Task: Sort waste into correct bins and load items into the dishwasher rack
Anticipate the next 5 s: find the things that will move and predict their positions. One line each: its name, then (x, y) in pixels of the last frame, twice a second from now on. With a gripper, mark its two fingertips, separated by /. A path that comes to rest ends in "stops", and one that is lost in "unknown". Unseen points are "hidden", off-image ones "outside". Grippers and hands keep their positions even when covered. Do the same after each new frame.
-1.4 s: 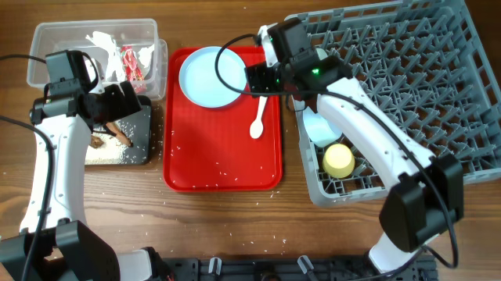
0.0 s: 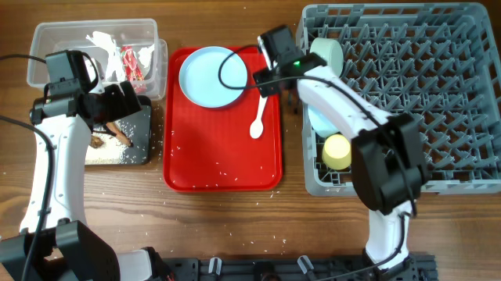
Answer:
light blue plate: (213, 76) (213, 76) (214, 104) (318, 56) (366, 38) (338, 60) stops
white plastic spoon: (260, 114) (260, 114) (260, 114) (260, 114) (260, 114) (260, 114) (260, 114) (261, 100) (275, 76) (366, 130) (362, 119)
robot's right gripper: (265, 80)/(294, 66) (236, 88)/(248, 87) (249, 94)/(249, 94) (423, 21)/(423, 21) (379, 33)/(417, 22) (293, 51)/(335, 43) (252, 120)/(267, 121) (257, 112)/(258, 112) (291, 73)/(292, 73) (366, 116)/(375, 115) (354, 91)/(401, 90)

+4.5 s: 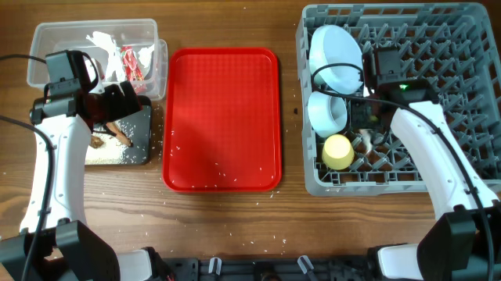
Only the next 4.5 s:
white plastic spoon: (366, 130) (362, 119) stops
robot's left gripper: (99, 114)/(136, 99) (99, 114)/(136, 99) (99, 114)/(136, 99) (99, 114)/(136, 99) (99, 114)/(136, 99) (106, 102)/(149, 93) (131, 140)/(172, 141) (133, 148)/(174, 149) stops
robot's right gripper: (366, 116)/(375, 115) (354, 91)/(401, 90) (369, 69)/(417, 73) (353, 140)/(394, 138) stops

